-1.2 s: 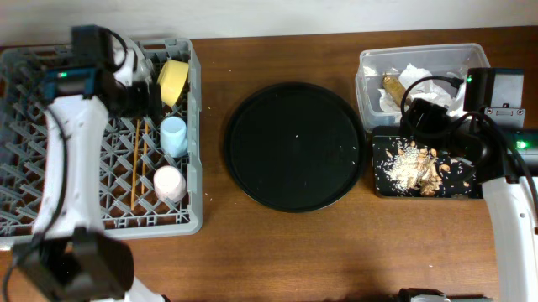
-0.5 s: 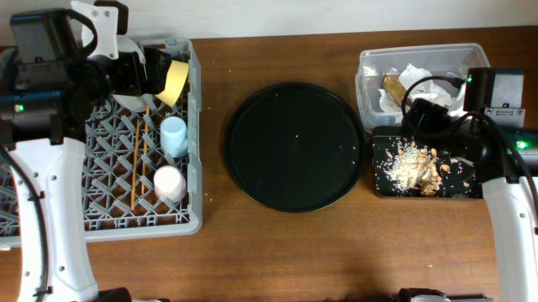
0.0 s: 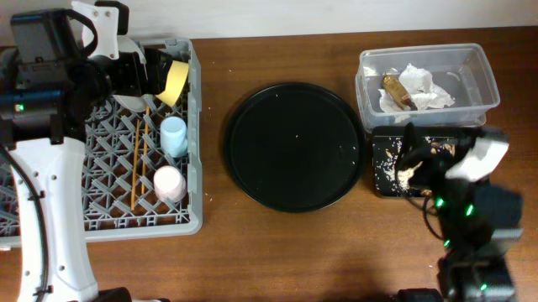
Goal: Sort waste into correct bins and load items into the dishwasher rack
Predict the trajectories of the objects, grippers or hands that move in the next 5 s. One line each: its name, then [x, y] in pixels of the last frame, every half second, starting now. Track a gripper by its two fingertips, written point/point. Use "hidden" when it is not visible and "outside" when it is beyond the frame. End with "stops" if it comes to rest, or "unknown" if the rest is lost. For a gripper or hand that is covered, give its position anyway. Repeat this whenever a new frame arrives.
robot's left gripper: [122, 56]/[169, 59] [122, 56]/[169, 59] [122, 56]/[169, 59] [122, 56]/[169, 59] [119, 63]/[166, 65] [121, 106]/[173, 121] [131, 175]/[181, 181] [133, 188]/[181, 191] stops
robot's right gripper: [408, 129]/[454, 136] [385, 180]/[426, 182] [382, 182]/[425, 181] [382, 182]/[425, 181] [382, 182]/[425, 181] [382, 182]/[425, 181] [382, 182]/[425, 181] [382, 182]/[425, 181] [382, 182]/[425, 181] [377, 183]/[421, 180] [377, 183]/[420, 180]

